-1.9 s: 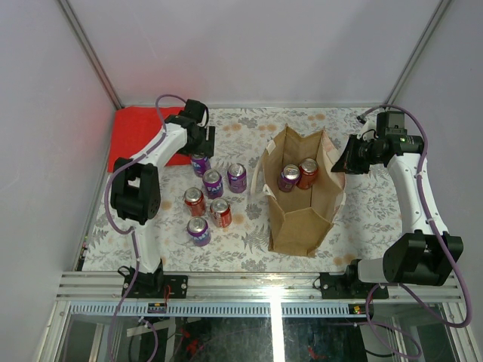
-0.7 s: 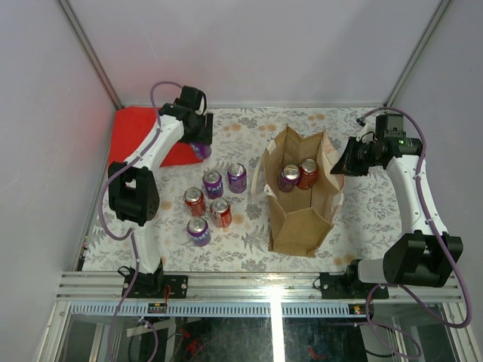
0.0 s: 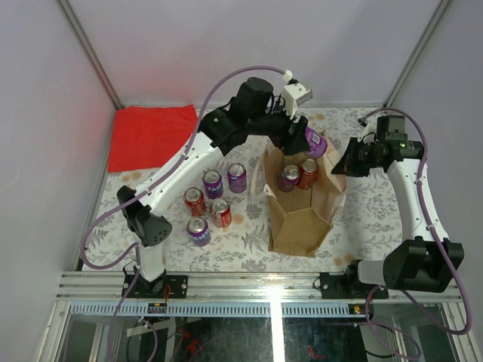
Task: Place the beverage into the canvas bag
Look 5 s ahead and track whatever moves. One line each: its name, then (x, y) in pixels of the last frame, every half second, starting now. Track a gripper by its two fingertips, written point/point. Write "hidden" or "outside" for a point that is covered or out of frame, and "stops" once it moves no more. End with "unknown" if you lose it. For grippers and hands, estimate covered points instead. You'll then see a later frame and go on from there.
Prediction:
purple Fanta can: (312, 142) (316, 180) (311, 191) (308, 193) (308, 194) hidden hidden (300, 204) stops
robot's left gripper: (296, 130)/(308, 144) (307, 167)/(313, 185) (301, 176)/(305, 194) (302, 179)/(306, 196) (304, 179)/(308, 196) (306, 179)/(311, 195) (307, 172)/(315, 196) (310, 167)/(319, 192) (307, 143)/(319, 171) (243, 93)/(267, 109) (220, 100)/(244, 110)
robot's right gripper: (332, 172)/(332, 172) (333, 173)/(333, 173) (334, 174)/(334, 174) (334, 175)/(334, 175) (334, 177)/(334, 177) (335, 177)/(335, 177) (336, 175)/(336, 175) (335, 175)/(335, 175) (333, 176)/(333, 176) (334, 185)/(334, 185) (334, 164)/(342, 168)

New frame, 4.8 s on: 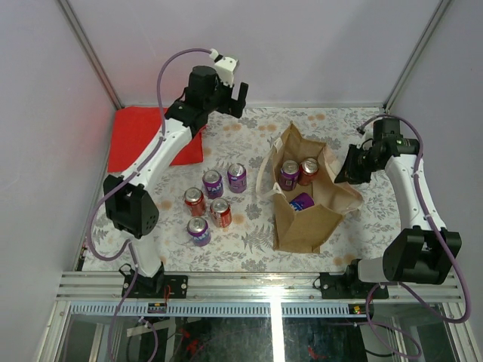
robot's left gripper: (219, 93)/(245, 103) (210, 104)/(233, 114) (208, 104)/(231, 113) (207, 103)/(230, 113) (205, 104)/(227, 115) (205, 107)/(227, 118) (206, 108)/(228, 118) stops
robot's right gripper: (335, 181)/(337, 182) (334, 145)/(348, 152) (340, 129)/(360, 139) (292, 126)/(313, 126) (303, 177)/(323, 179) (297, 189)/(319, 191) (296, 198)/(317, 200) (293, 200)/(313, 202) stops

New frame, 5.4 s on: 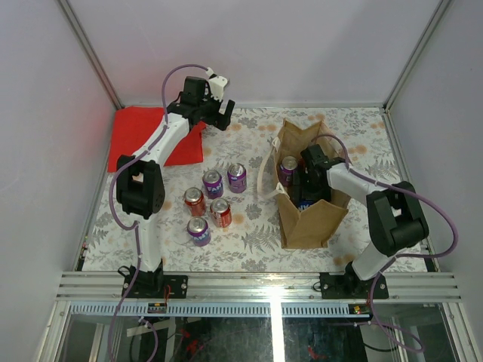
purple Fanta can: (305, 202) (306, 200) (309, 198) (311, 194) (309, 183) (308, 150) (301, 117) (273, 114) (256, 104) (247, 96) (244, 95)
robot's left gripper: (207, 111)/(228, 121) (207, 112)/(228, 123) (208, 114)/(229, 125) (208, 114)/(229, 125) (209, 114)/(229, 125) (209, 113)/(230, 124) (207, 104)/(230, 112) (196, 112)/(213, 108) (212, 120)/(232, 124) (220, 125)/(245, 139) (220, 113)/(249, 125)
robot's right gripper: (297, 203)/(317, 204) (297, 200)/(316, 201) (299, 205)/(317, 205) (300, 189)/(320, 189) (299, 170)/(318, 171) (302, 139)/(323, 142) (293, 96)/(313, 99) (262, 101)/(278, 105) (249, 90)/(261, 100) (244, 73)/(252, 87) (243, 77)/(250, 92)

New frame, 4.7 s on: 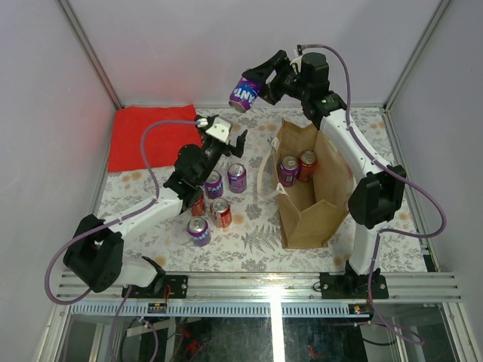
purple Fanta can: (244, 94) (244, 97) (244, 99) (244, 101) (246, 102) (248, 102) (250, 104) (250, 107) (251, 109) (251, 114) (249, 125)
robot's left gripper: (220, 116)/(248, 130) (223, 113)/(251, 125) (228, 103)/(255, 115) (231, 103)/(255, 114) (235, 104)/(254, 112) (238, 104)/(256, 114) (236, 107)/(255, 117) (238, 103)/(257, 112) (237, 105)/(256, 115) (238, 110)/(256, 120) (237, 116)/(256, 127)
robot's right gripper: (243, 74)/(251, 89) (242, 77)/(249, 92) (242, 81)/(249, 95) (242, 84)/(249, 97) (243, 85)/(250, 99) (245, 87)/(251, 101) (245, 90)/(249, 105) (242, 91)/(249, 109) (242, 95)/(250, 112) (243, 100)/(252, 117) (244, 107)/(254, 123)

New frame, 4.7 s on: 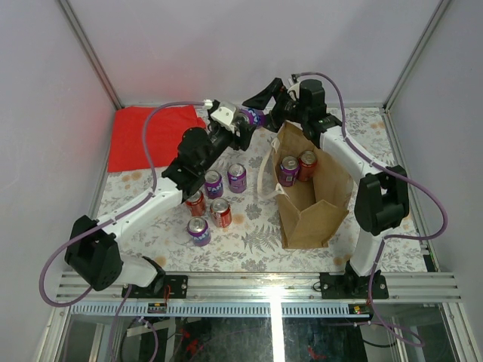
purple Fanta can: (250, 118) (249, 132) (249, 146) (250, 171) (252, 202) (253, 217) stops
robot's left gripper: (238, 113)/(257, 123) (238, 120)/(256, 130) (235, 133)/(253, 145) (241, 164)/(253, 179) (251, 190)/(258, 207) (254, 207)/(258, 225) (255, 211)/(257, 230) (255, 202)/(258, 229) (232, 162)/(246, 188) (230, 138)/(246, 152) (230, 165)/(246, 182)
robot's right gripper: (244, 104)/(253, 120) (244, 109)/(255, 124) (244, 105)/(256, 119) (246, 81)/(262, 91) (256, 93)/(276, 102) (268, 90)/(292, 97) (283, 93)/(307, 101) (285, 98)/(309, 107) (293, 98)/(318, 107) (338, 94)/(360, 109) (330, 111)/(352, 126)

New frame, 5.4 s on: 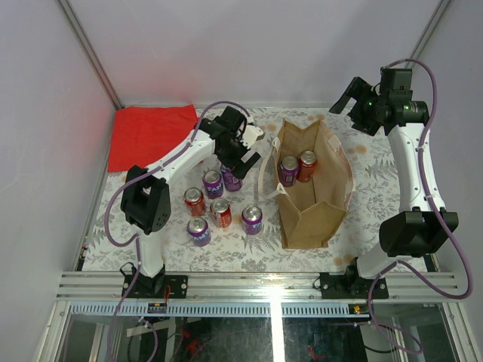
purple Fanta can: (232, 176) (233, 177) (234, 177) (234, 177) (235, 177) (236, 158) (261, 124) (300, 133) (309, 169) (308, 186) (308, 188)
robot's left gripper: (228, 161)/(244, 178) (234, 164)/(250, 183) (231, 161)/(247, 180) (225, 165)/(240, 184) (226, 167)/(241, 185) (227, 169)/(238, 181) (230, 93)/(245, 106) (301, 128)/(310, 147) (302, 162)/(307, 179) (302, 173)/(305, 189) (301, 174)/(304, 190)
robot's right gripper: (331, 110)/(353, 125) (329, 111)/(350, 126) (328, 112)/(349, 127) (327, 114)/(348, 129) (327, 114)/(347, 130) (326, 116)/(346, 131) (325, 120)/(345, 135) (326, 122)/(346, 137) (327, 125)/(348, 140) stops

